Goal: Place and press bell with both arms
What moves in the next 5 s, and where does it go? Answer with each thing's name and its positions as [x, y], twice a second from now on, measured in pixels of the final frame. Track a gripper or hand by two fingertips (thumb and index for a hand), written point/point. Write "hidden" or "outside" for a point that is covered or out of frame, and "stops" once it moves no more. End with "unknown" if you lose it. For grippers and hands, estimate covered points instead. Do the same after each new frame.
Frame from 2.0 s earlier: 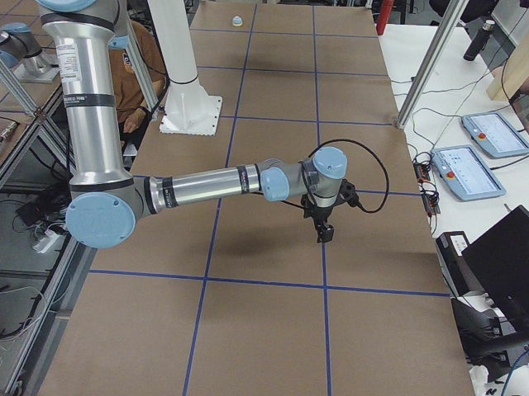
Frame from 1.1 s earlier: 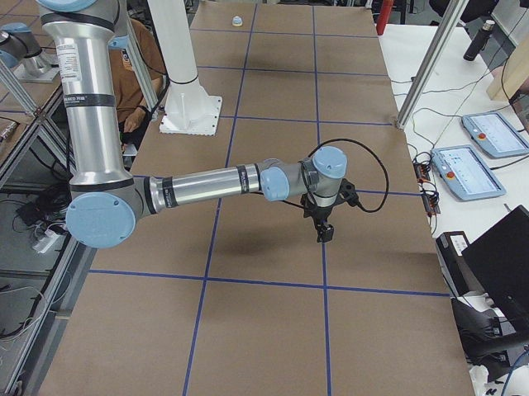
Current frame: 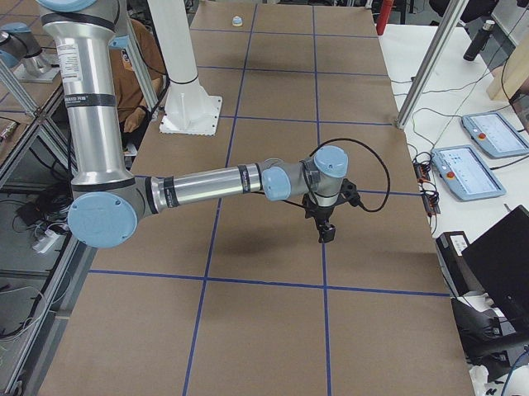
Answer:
robot's left gripper: outside [282, 0]/[278, 7] [269, 5]/[266, 12] [252, 5]/[249, 12] [244, 6]/[240, 12] [241, 7]/[237, 13] [242, 9]/[239, 16] [242, 11]/[240, 19] [240, 14]/[239, 21] [239, 15]/[237, 23] [238, 17]/[235, 24]
robot's right gripper: [309, 219]/[322, 241] [310, 217]/[323, 239] [309, 218]/[322, 240] [308, 218]/[321, 240] [306, 215]/[320, 236] [306, 210]/[319, 232] [307, 207]/[320, 228] stops

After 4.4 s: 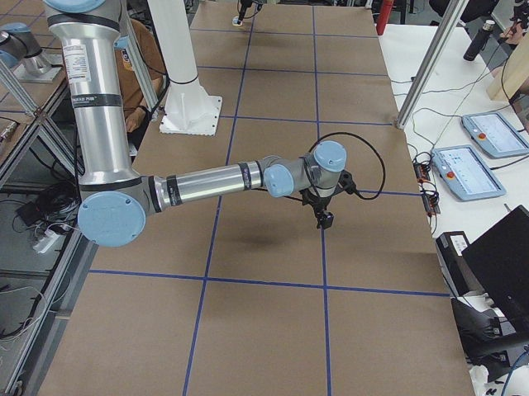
small blue and white bell: [237, 21] [237, 21] [237, 21] [238, 22] [239, 25] [248, 37] [260, 54] [270, 71] [274, 89] [278, 108] [281, 115]
robot's left gripper: [239, 15]/[237, 22] [238, 17]/[235, 24] [237, 17]/[234, 24] [236, 19]/[234, 24] [237, 22]/[235, 26] [239, 29]/[238, 33] [255, 47]/[255, 52] [269, 71]/[271, 77] [278, 99]/[280, 108] [277, 112]/[280, 122] [279, 111]/[282, 121]

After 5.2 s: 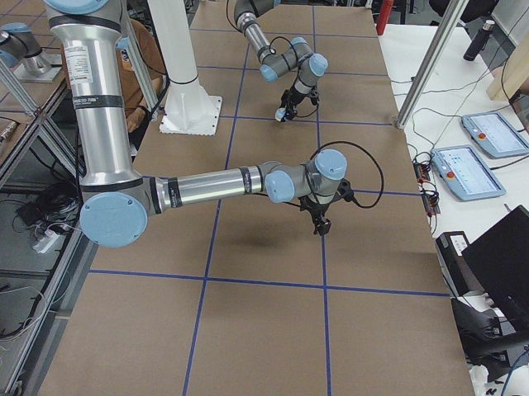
robot's left gripper: [280, 112]/[282, 121] [280, 114]/[282, 124] [282, 112]/[285, 123] [287, 106]/[290, 118] [293, 81]/[297, 91] [296, 56]/[297, 63] [298, 49]/[298, 57] stops
robot's right gripper: [303, 211]/[316, 232] [304, 211]/[317, 232] [305, 210]/[318, 231] [308, 206]/[322, 227] [313, 182]/[325, 201] [304, 136]/[310, 152] [289, 112]/[289, 116] [283, 110]/[283, 110] [283, 113]/[283, 113] [284, 115]/[284, 115] [287, 112]/[287, 112]

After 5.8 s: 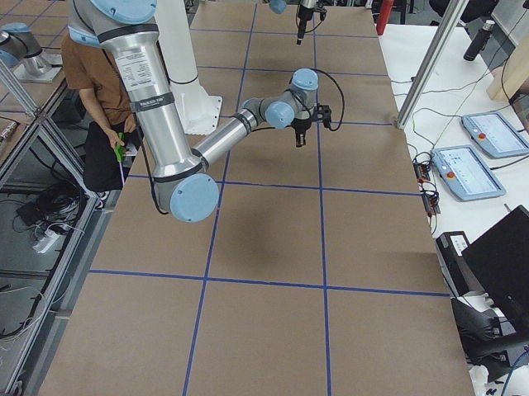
hand on the left: [124, 144]/[118, 150] [124, 144]/[118, 150] [124, 144]/[118, 150] [124, 144]/[118, 149] [123, 145]/[117, 150] [122, 146]/[117, 151] [120, 145]/[112, 152] stops
robot's left gripper: [298, 37]/[298, 44] [297, 17]/[295, 23] [297, 2]/[294, 9] outside/[293, 6] outside/[293, 6] outside/[293, 6] outside/[292, 3] outside/[290, 2] outside stops
robot's right gripper: [299, 145]/[299, 145] [304, 193]/[304, 193] [297, 225]/[297, 225] [292, 230]/[295, 238] [290, 220]/[298, 245] [293, 221]/[298, 246] [292, 223]/[297, 248] [293, 228]/[296, 254] [292, 235]/[294, 262] [289, 238]/[290, 266] [279, 240]/[279, 267]

